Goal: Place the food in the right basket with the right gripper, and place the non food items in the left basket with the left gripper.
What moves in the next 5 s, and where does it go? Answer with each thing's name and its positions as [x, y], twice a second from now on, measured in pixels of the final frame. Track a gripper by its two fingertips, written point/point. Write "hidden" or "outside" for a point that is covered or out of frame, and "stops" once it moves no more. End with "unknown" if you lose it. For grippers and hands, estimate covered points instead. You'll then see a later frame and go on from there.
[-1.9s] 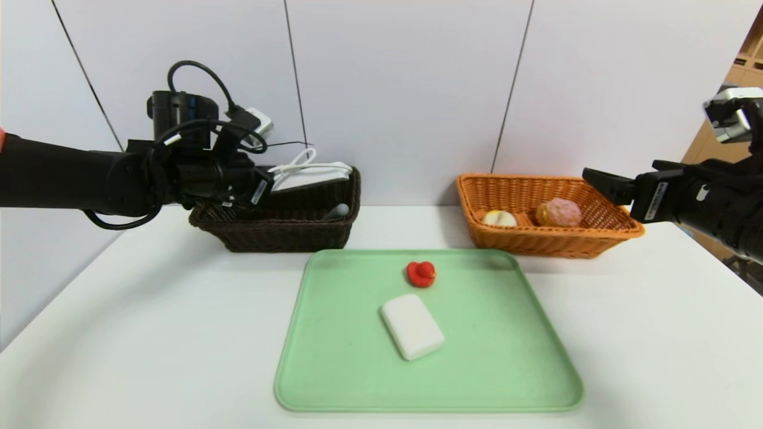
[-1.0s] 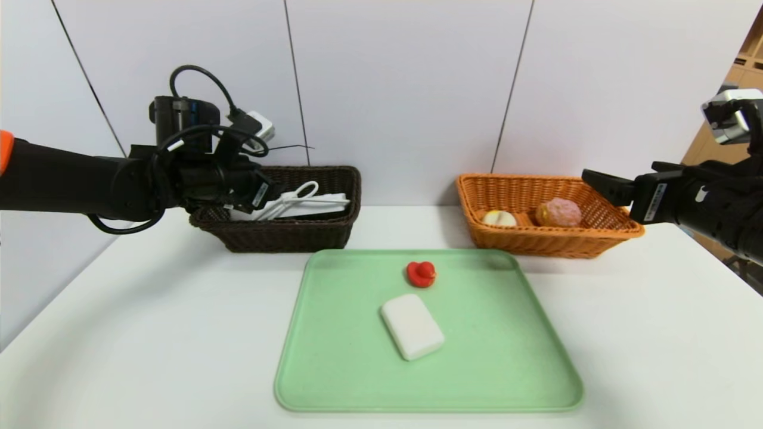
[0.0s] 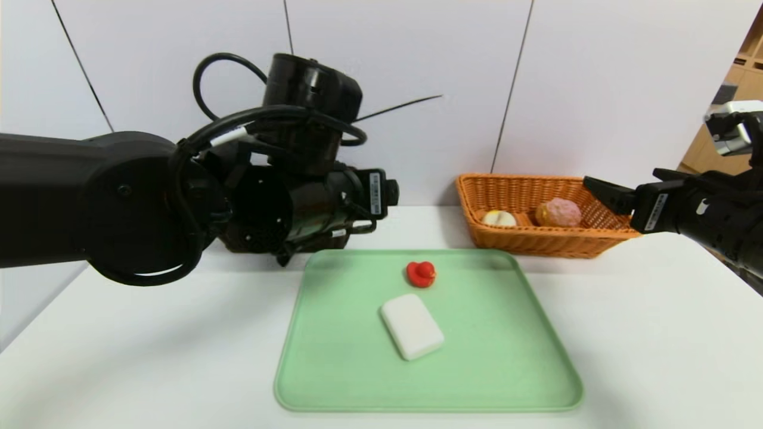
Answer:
white soap bar: [412, 327] [412, 327] [412, 327] [412, 327] [412, 327] [412, 327] [411, 319] [400, 287] [324, 173] [300, 173] [275, 174]
robot's left gripper: [331, 191]/[393, 188] [352, 284]/[424, 278] [379, 304]/[449, 294] [383, 319]/[449, 314] [382, 323]/[444, 319] [389, 324]/[433, 323] [391, 326]/[426, 326] [387, 279]/[423, 282] [306, 176]/[337, 189] [243, 149]/[270, 163] [237, 169]/[262, 178]
robot's right gripper: [594, 183]/[657, 176] [593, 189]/[656, 182] [595, 182]/[659, 175] [595, 183]/[658, 176] [595, 183]/[659, 177] [596, 184]/[659, 177] [595, 184]/[659, 177] [593, 187]/[657, 180] [592, 193]/[655, 186] [588, 196]/[651, 189] [583, 202]/[644, 194]

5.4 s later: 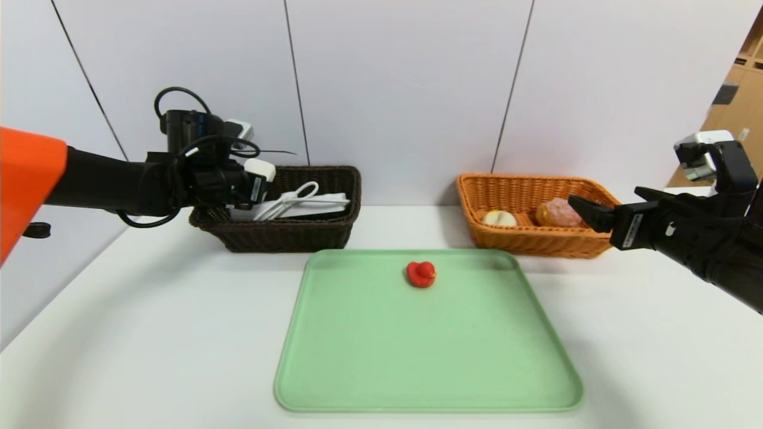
white soap bar: [255, 174] [256, 180] [252, 197] stops
robot's left gripper: [244, 179]/[268, 185] [244, 184]/[270, 191] [236, 173]/[273, 181] [306, 134]/[353, 147] [374, 171]/[427, 189] [378, 214]/[427, 234] [388, 239]/[434, 262] [395, 251]/[441, 276] [397, 257]/[442, 282] [399, 260]/[443, 285] [405, 264]/[436, 283]
robot's right gripper: [579, 201]/[639, 194] [578, 203]/[638, 196] [578, 202]/[638, 195] [580, 203]/[641, 196] [581, 209]/[642, 202] [580, 214]/[641, 207] stops

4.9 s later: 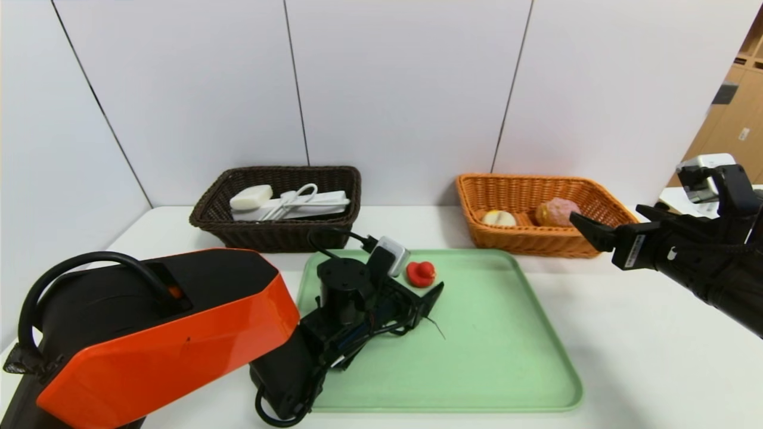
small red toy duck: [421, 274] [419, 273] [417, 251] [397, 227] [340, 203] [283, 178] [264, 189] [267, 202] [250, 214] [244, 218] [244, 219]
robot's left gripper: [402, 262]/[440, 286] [411, 267]/[429, 279] [412, 260]/[429, 271] [399, 210]/[418, 219] [279, 140]/[295, 145] [256, 155]/[268, 158] [255, 186]/[267, 188] [261, 200]/[272, 203] [253, 190]/[282, 196] [220, 145]/[261, 152] [124, 157]/[186, 167]
robot's right gripper: [580, 219]/[640, 212] [581, 220]/[641, 213] [581, 220]/[641, 214] [581, 224]/[641, 217] [582, 225]/[642, 218] [586, 227]/[647, 220] [589, 227]/[651, 219] [592, 224]/[654, 216] [592, 223]/[654, 216] [597, 221]/[660, 214] [620, 209]/[689, 201]

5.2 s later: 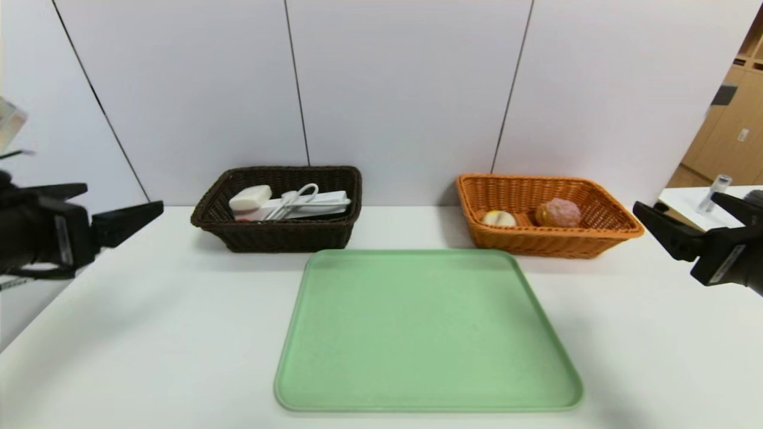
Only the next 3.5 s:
robot's left gripper: [87, 192]/[156, 206] [33, 313]/[112, 338] [14, 370]/[93, 396] outside outside outside outside outside
robot's right gripper: [642, 212]/[714, 203] [712, 291]/outside [760, 380]/outside outside outside outside stops

